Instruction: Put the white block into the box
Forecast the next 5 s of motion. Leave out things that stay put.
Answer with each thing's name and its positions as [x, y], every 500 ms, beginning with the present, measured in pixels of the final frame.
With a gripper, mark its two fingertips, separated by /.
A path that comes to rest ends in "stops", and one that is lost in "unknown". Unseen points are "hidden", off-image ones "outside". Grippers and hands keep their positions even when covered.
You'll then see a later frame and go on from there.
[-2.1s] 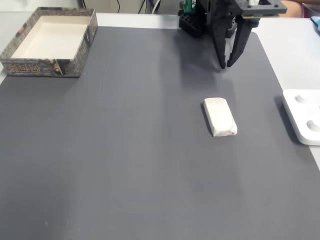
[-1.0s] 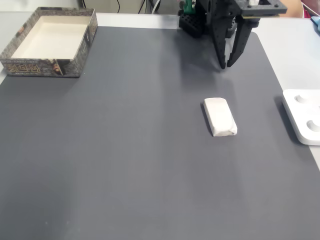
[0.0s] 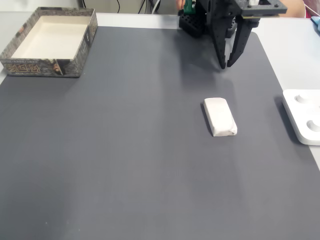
black robot gripper: [223, 68]/[229, 67] [219, 62]/[225, 61] [221, 55]/[226, 53] [217, 75]/[224, 73] [216, 85]/[223, 84] [216, 93]/[223, 92] [212, 100]/[234, 99] [207, 108]/[245, 105] [205, 114]/[245, 109] [204, 119]/[243, 113] [203, 122]/[238, 116]

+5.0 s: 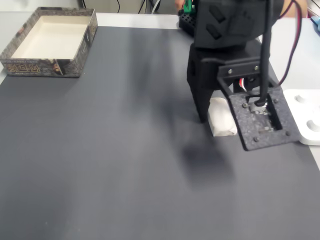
white block: [220, 117] [219, 117] [194, 95] [152, 59] [89, 22] [59, 17] [53, 20] [56, 31] [51, 40] [49, 44] [50, 46]
black robot gripper: [203, 122]/[238, 116] [206, 122]/[229, 117] [181, 97]/[205, 97] [141, 56]/[166, 64] [78, 16]/[99, 28] [49, 10]/[69, 23] [42, 16]/[64, 25] [45, 29]/[68, 36] [41, 39]/[62, 44] [38, 41]/[64, 46] [34, 42]/[74, 46]

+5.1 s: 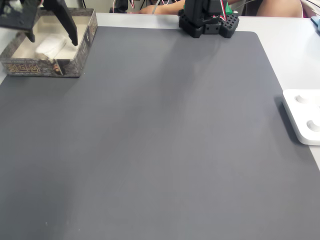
black robot gripper: [33, 42]/[76, 46] [35, 13]/[73, 24] [92, 15]/[106, 19] [162, 36]/[168, 35] [208, 52]/[215, 50] [229, 57]/[235, 55] [221, 64]/[227, 62] [216, 68]/[222, 66] [216, 68]/[221, 67] [215, 68]/[220, 67] [217, 69]/[223, 67]

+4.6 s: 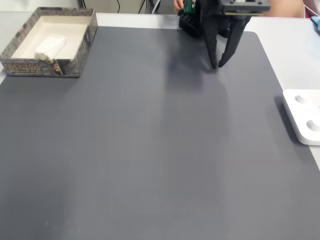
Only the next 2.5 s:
black robot gripper: [214, 68]/[220, 67] [218, 69]/[224, 67] [221, 69]/[226, 67] stops

